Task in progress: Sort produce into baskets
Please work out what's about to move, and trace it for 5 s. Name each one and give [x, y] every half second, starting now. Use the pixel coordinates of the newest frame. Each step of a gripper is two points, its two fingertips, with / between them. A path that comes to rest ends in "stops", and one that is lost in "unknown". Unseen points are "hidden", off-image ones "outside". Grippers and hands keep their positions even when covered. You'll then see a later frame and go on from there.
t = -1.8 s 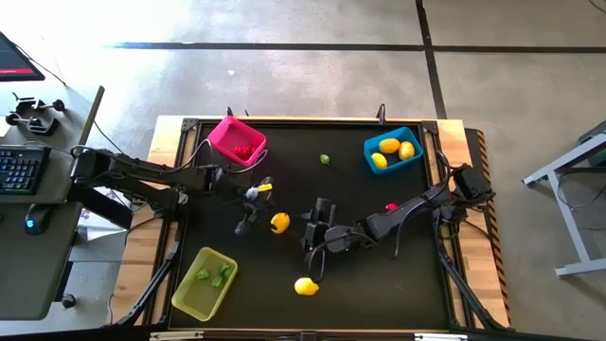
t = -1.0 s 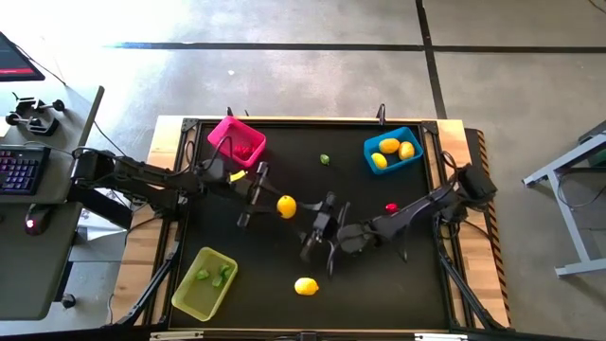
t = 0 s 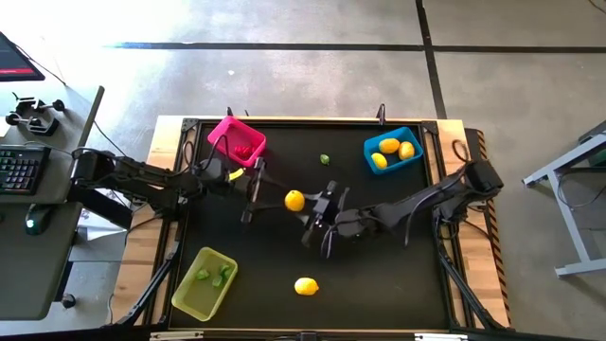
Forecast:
yellow lemon: [294, 201] hidden hidden hidden hidden hidden hidden hidden [393, 157] stops
left gripper: [290, 188]/[286, 206] [285, 185]/[281, 203] [280, 182]/[276, 200] [279, 181]/[276, 200] [279, 181]/[276, 200] [279, 181]/[276, 200] [277, 187]/[275, 195] [276, 188]/[275, 191] [276, 188]/[275, 190] [276, 188]/[275, 190] [266, 189]/[265, 191]
right gripper: [299, 194]/[292, 210] [342, 174]/[334, 188] [385, 155]/[377, 166] [395, 151]/[387, 164] [396, 152]/[387, 164] [396, 149]/[384, 163] [396, 150]/[384, 164] [381, 157]/[369, 172] [374, 171]/[364, 186] [386, 189]/[379, 208] [392, 198]/[387, 216]

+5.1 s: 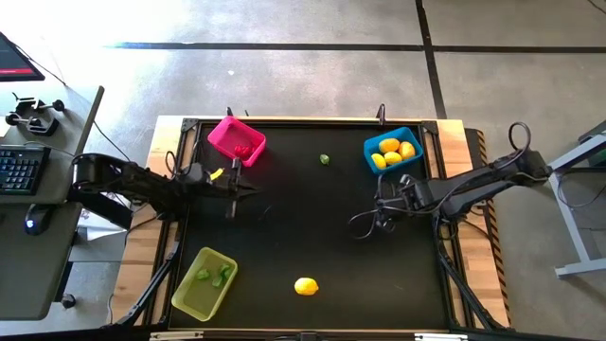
small red pepper: hidden hidden hidden hidden hidden hidden [317, 190] [295, 186] [272, 195] [265, 199] [264, 199]
left gripper: [263, 189]/[262, 191] [262, 189]/[262, 192] [262, 190]/[261, 193] [262, 191]/[261, 194] [262, 191]/[261, 194] [262, 192]/[261, 195] [261, 195]/[260, 199] [265, 194]/[262, 205] [267, 196]/[264, 209] [266, 197]/[263, 209] [265, 199]/[264, 204]
right gripper: [392, 198]/[387, 216] [392, 200]/[387, 216] [392, 202]/[388, 214] [392, 204]/[389, 211] [388, 204]/[386, 210] [372, 202]/[371, 208] [317, 188]/[315, 192] [295, 182]/[293, 188] [273, 192]/[271, 197] [266, 197]/[266, 201] [266, 191]/[264, 201]

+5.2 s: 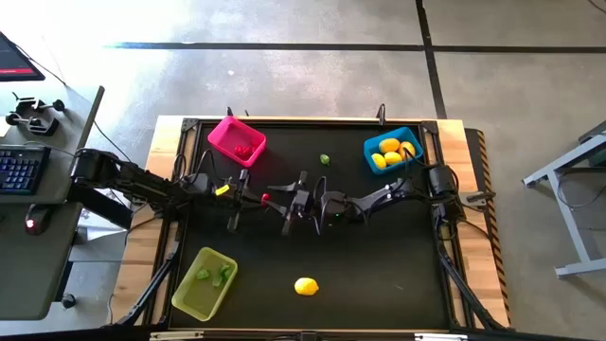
small red pepper: [265, 198] [268, 188] hidden hidden hidden [247, 143] stops
left gripper: [265, 200]/[264, 203] [268, 189]/[268, 192] [260, 174]/[261, 177] [252, 159]/[253, 163] [244, 144]/[246, 148] [243, 148]/[247, 156] [250, 165]/[250, 174] [254, 176]/[254, 184] [254, 179]/[254, 187] [254, 183]/[254, 190] [254, 185]/[254, 192]
right gripper: [267, 188]/[263, 201] [282, 176]/[272, 190] [284, 176]/[273, 190] [286, 176]/[275, 190] [288, 175]/[276, 190] [305, 170]/[293, 183] [322, 162]/[309, 173] [327, 158]/[314, 169] stops

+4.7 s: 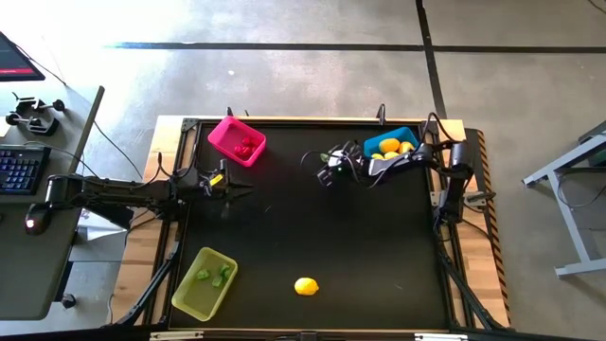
small green pepper: [325, 158] [325, 158] [325, 157] [325, 157] [324, 157] [304, 177] [286, 202] [284, 203] [283, 204] hidden hidden
left gripper: [254, 185]/[254, 191] [254, 185]/[254, 192] [255, 186]/[255, 192] [255, 186]/[255, 192] [255, 186]/[255, 192] [254, 190]/[253, 197] [253, 189]/[253, 203] [271, 195]/[269, 208] [283, 198]/[281, 209] [264, 217]/[261, 225] [237, 240]/[234, 245]
right gripper: [330, 154]/[318, 166] [330, 157]/[317, 169] [329, 155]/[318, 167] [328, 154]/[320, 162] [327, 155]/[322, 160] [306, 174]/[304, 180] [288, 200]/[288, 205] [286, 201]/[286, 205] [286, 201]/[286, 206] [287, 199]/[287, 207] [289, 197]/[288, 209]

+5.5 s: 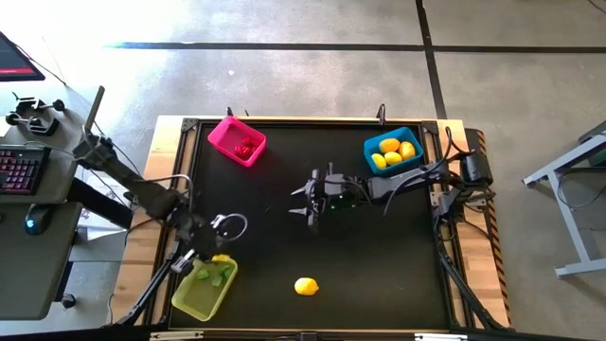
yellow lemon: [306, 286] [306, 286] [306, 286] [306, 286] [306, 286] [306, 286] [306, 286] [306, 286] hidden [322, 243] hidden
left gripper: [210, 262]/[207, 265] [213, 265]/[206, 269] [217, 268]/[204, 273] [225, 255]/[212, 264] [248, 233]/[241, 240] [263, 218]/[261, 223] [265, 215]/[263, 219] [265, 215]/[264, 219] [266, 215]/[265, 219] [267, 210]/[266, 214] [267, 208]/[266, 212]
right gripper: [291, 194]/[289, 211] [291, 192]/[289, 209] [292, 190]/[290, 207] [297, 198]/[294, 216] [305, 223]/[303, 241] [313, 252]/[311, 271] [310, 270]/[308, 291] [306, 277]/[305, 295] [307, 275]/[305, 292] [321, 243]/[316, 259] [345, 187]/[337, 202]

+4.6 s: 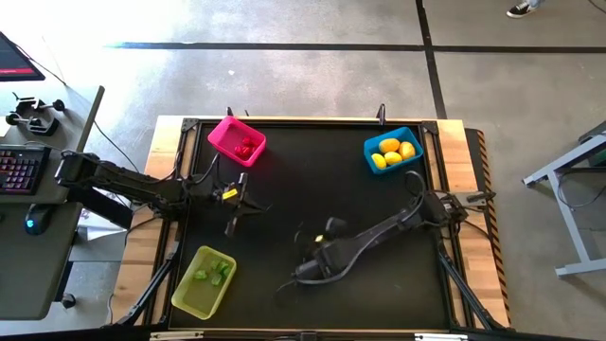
yellow lemon: [322, 243] hidden hidden [381, 152] [381, 153] [381, 154] [381, 155] hidden hidden hidden hidden
right gripper: [325, 235]/[319, 251] [351, 180]/[343, 194] [381, 144]/[372, 156] [385, 146]/[377, 158] [385, 147]/[377, 159] [385, 148]/[376, 161] [384, 149]/[376, 162] [391, 148]/[382, 162] [391, 148]/[382, 161] stops

